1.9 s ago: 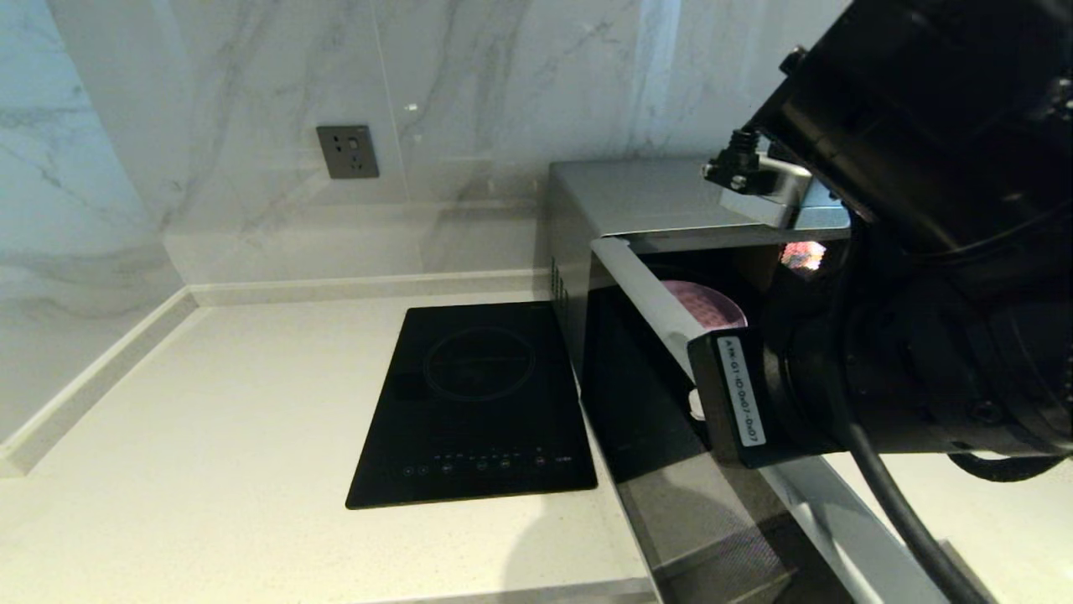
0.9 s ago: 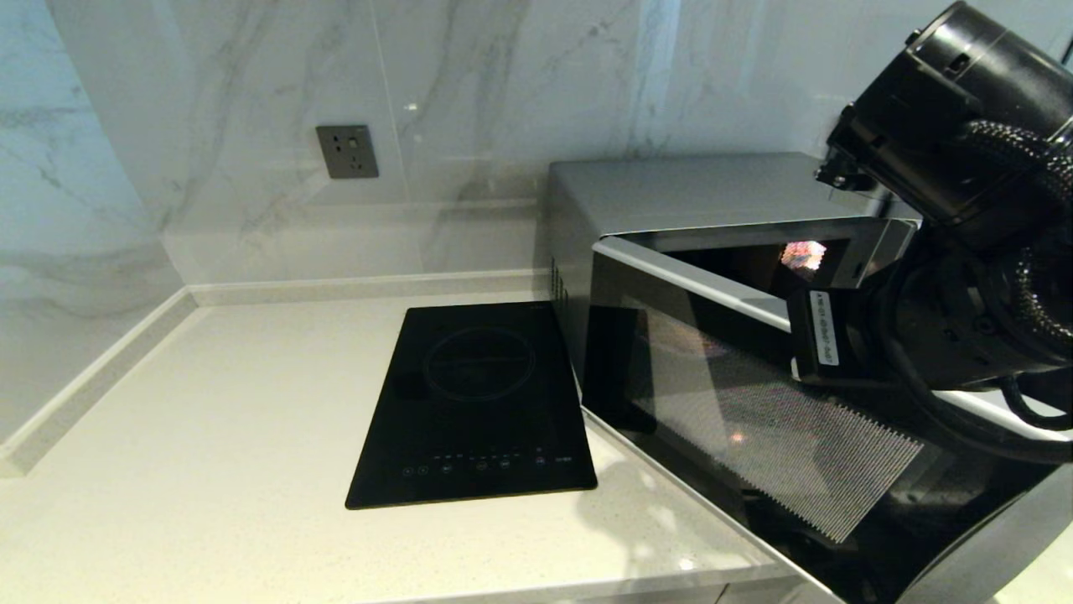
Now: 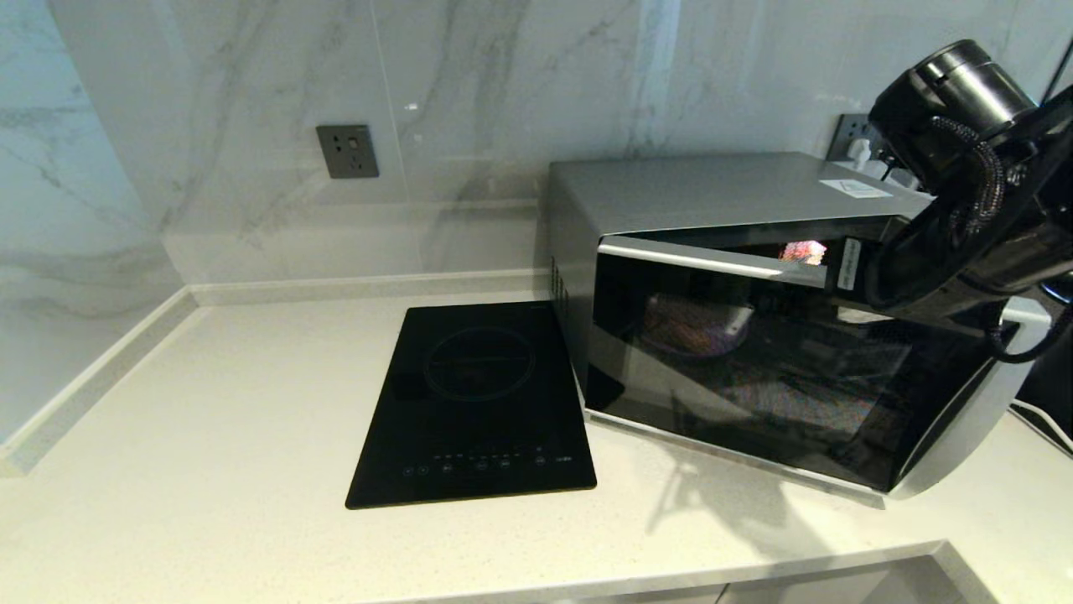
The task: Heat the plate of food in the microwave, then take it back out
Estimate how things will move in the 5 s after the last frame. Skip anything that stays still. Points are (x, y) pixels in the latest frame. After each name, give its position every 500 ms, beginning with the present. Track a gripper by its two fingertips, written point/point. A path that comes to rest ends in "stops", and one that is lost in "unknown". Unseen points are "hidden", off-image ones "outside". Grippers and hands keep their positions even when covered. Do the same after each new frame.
microwave door: (795, 359) (770, 337) (755, 323) (748, 317) stops
robot's right gripper: (858, 294)/(861, 295) (854, 269)/(857, 270) (820, 251)/(822, 252) (801, 238)/(803, 238) (812, 230)/(814, 230) (893, 247)/(895, 248) (986, 284)/(988, 285) (948, 317)/(950, 319) (924, 334)/(925, 335) (908, 352)/(909, 353) (897, 360)/(898, 361)

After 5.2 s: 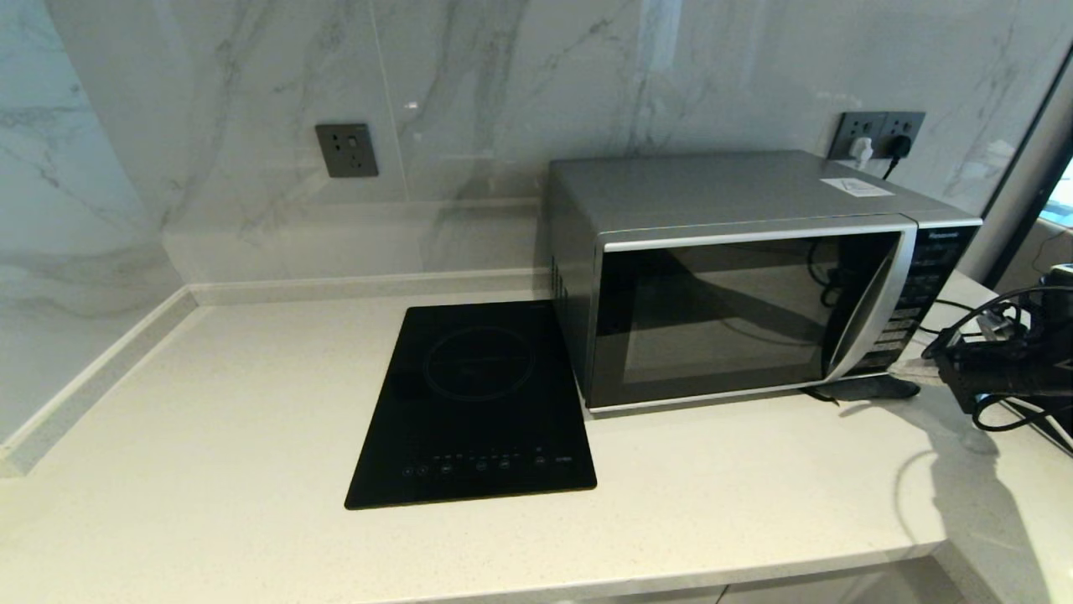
robot's right gripper: (895, 360)/(895, 361) (888, 360)/(888, 361) (877, 352)/(878, 353) (874, 349)/(875, 350) (888, 348)/(889, 350) (950, 330)/(952, 331) outside (934, 245)/(934, 246) outside outside outside

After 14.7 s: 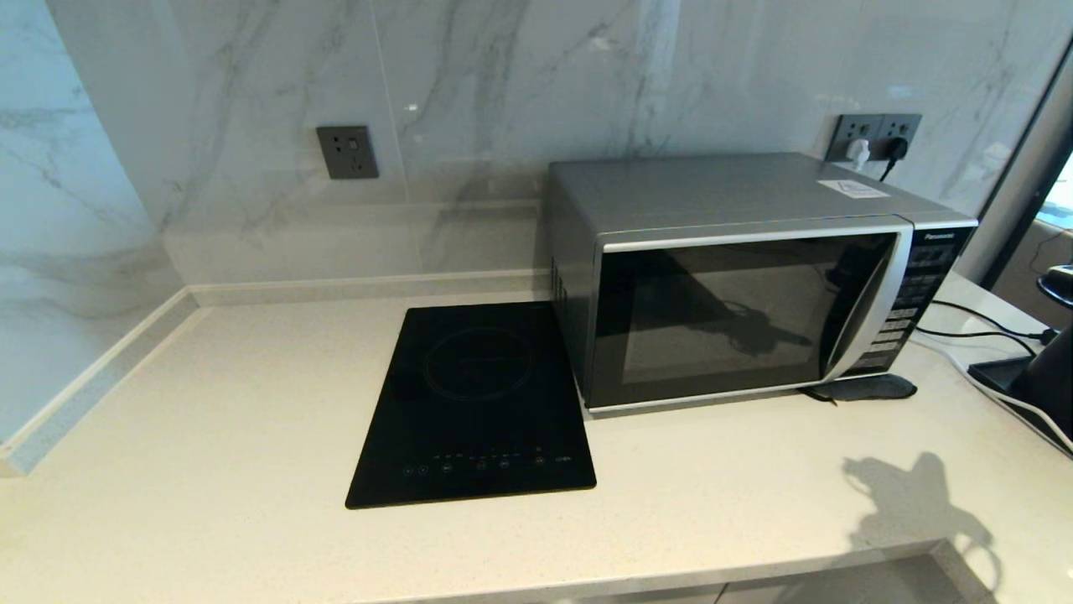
robot's right gripper: outside outside (948, 278)/(951, 278) (943, 276)/(946, 276) (942, 280)/(945, 280) (938, 285)/(941, 285) (943, 282)/(955, 284) (912, 280)/(988, 288) (896, 283)/(988, 293) (876, 285)/(969, 295) (873, 291)/(963, 301)

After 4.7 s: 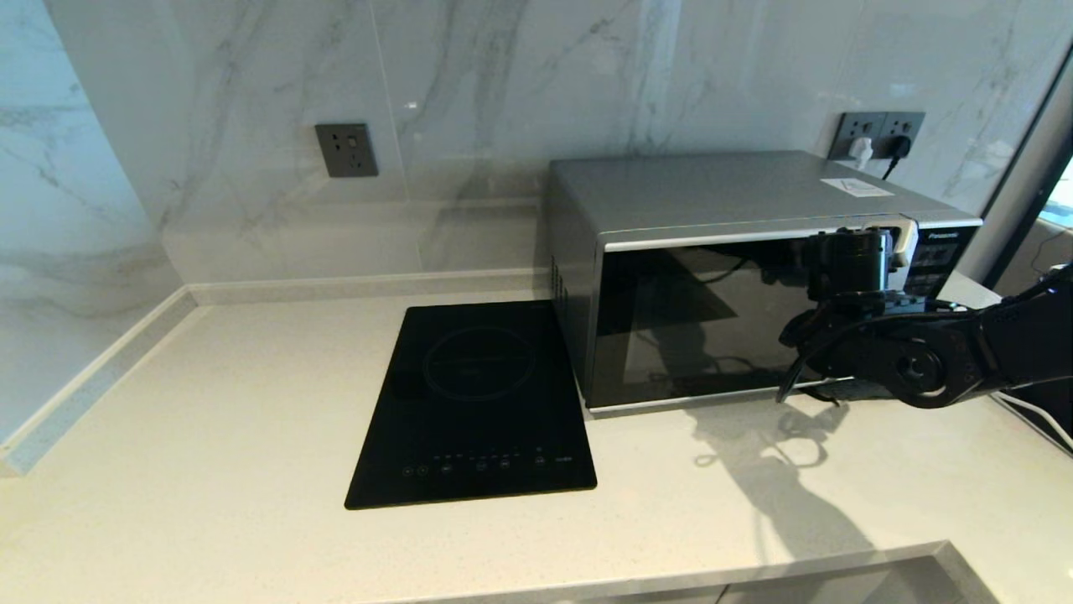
robot's right gripper: (875, 288)/(966, 298) (870, 295)/(959, 304) (875, 296)/(963, 306) (892, 301)/(948, 309) (903, 302)/(935, 306) (918, 302)/(940, 305) (926, 305)/(942, 307) (909, 299)/(953, 304) (898, 290)/(979, 299) (928, 248)/(1029, 259) outside

